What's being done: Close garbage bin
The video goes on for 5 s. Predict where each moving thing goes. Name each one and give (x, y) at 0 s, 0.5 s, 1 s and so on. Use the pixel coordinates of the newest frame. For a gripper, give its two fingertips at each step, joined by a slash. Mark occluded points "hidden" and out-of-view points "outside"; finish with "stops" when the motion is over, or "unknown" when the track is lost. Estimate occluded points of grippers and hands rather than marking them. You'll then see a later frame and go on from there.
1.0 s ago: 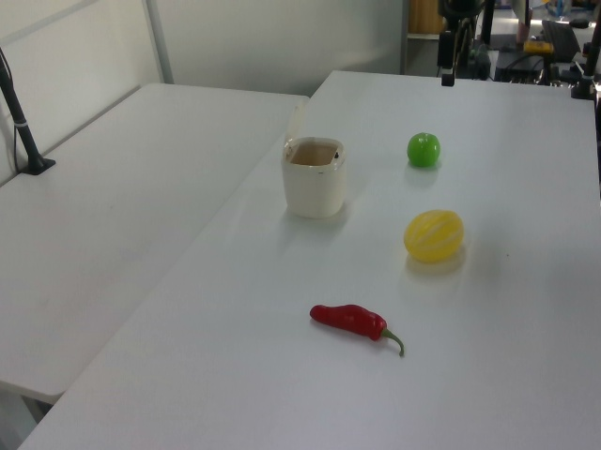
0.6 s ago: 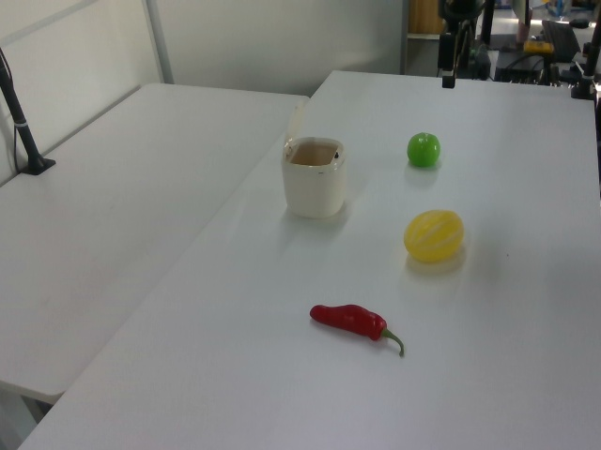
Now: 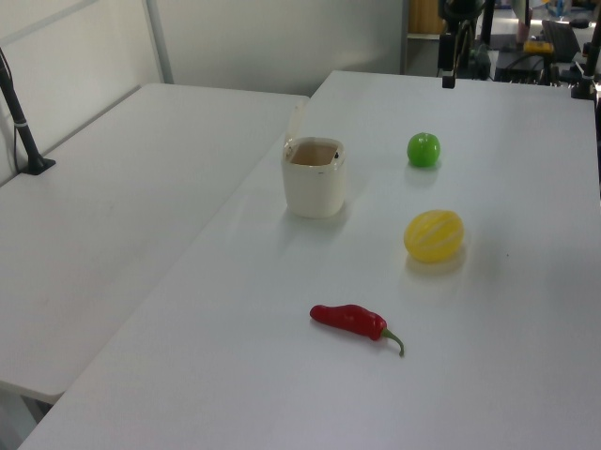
gripper: (462, 69)/(448, 88) (459, 77)/(450, 90) (454, 87)/(454, 87) (445, 94)/(445, 94) (395, 91)/(395, 91) (341, 71)/(340, 71) (306, 75)/(306, 76) (289, 96)/(289, 96) (287, 95)/(287, 95) (288, 97)/(288, 97) (294, 106)/(293, 106)

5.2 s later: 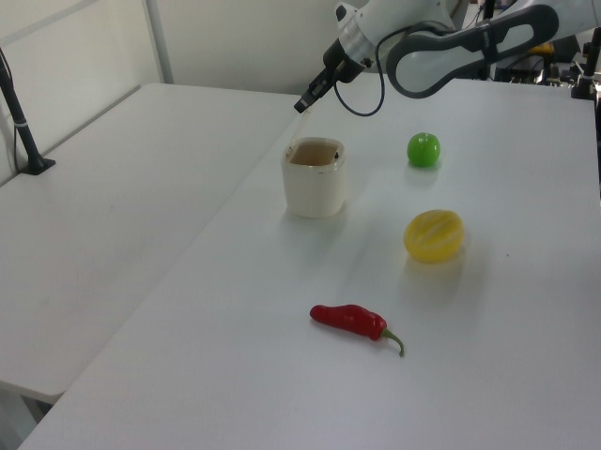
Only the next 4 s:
white garbage bin lid: (300, 128) (305, 135) (310, 144) (312, 151) stops
gripper: (299, 109)/(299, 109) (311, 119)/(310, 119) (322, 134)/(322, 134) (329, 149)/(329, 150) (329, 150)/(329, 150) (329, 150)/(329, 151) (324, 134)/(324, 134) (357, 112)/(357, 113) (434, 91)/(434, 91)

